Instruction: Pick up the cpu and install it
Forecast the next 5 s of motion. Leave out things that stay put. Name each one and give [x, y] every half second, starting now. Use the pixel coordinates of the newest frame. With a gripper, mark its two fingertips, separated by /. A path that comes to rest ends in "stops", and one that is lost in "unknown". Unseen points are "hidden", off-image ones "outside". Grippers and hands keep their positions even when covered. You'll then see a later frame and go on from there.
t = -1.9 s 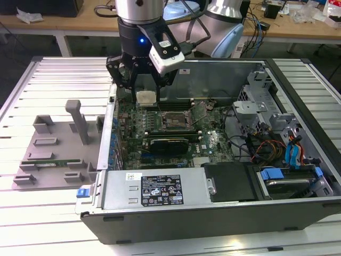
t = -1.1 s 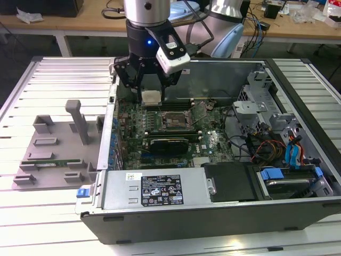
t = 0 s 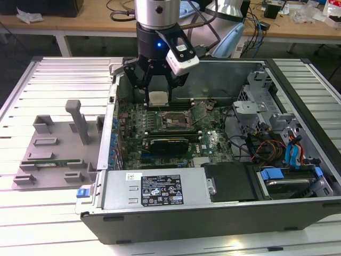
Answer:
square silver CPU: [158, 98] [162, 99] [164, 100] [164, 102] [164, 103] [164, 104] [166, 104] [168, 104] [170, 104] [173, 104] [175, 103]
gripper: [168, 101]/[150, 102] [171, 102]/[153, 103] [173, 102]/[155, 104] [173, 104]/[155, 105] [173, 105]/[155, 106] [173, 106]/[155, 107] [172, 107]/[155, 109] [174, 105]/[157, 106] [177, 105]/[160, 106] [181, 105]/[164, 106] [183, 105]/[167, 106]

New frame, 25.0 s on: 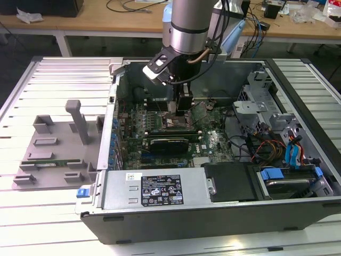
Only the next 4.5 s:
square silver CPU: [176, 108] [176, 108] [176, 109] [176, 110] [176, 111] [176, 113] [175, 114] [175, 115] stops
gripper: [179, 115]/[176, 104] [179, 116]/[176, 104] [179, 116]/[176, 105] [178, 117]/[176, 106] [178, 119]/[176, 108] [178, 120]/[176, 109] [178, 121]/[175, 110] [178, 123]/[175, 112] stops

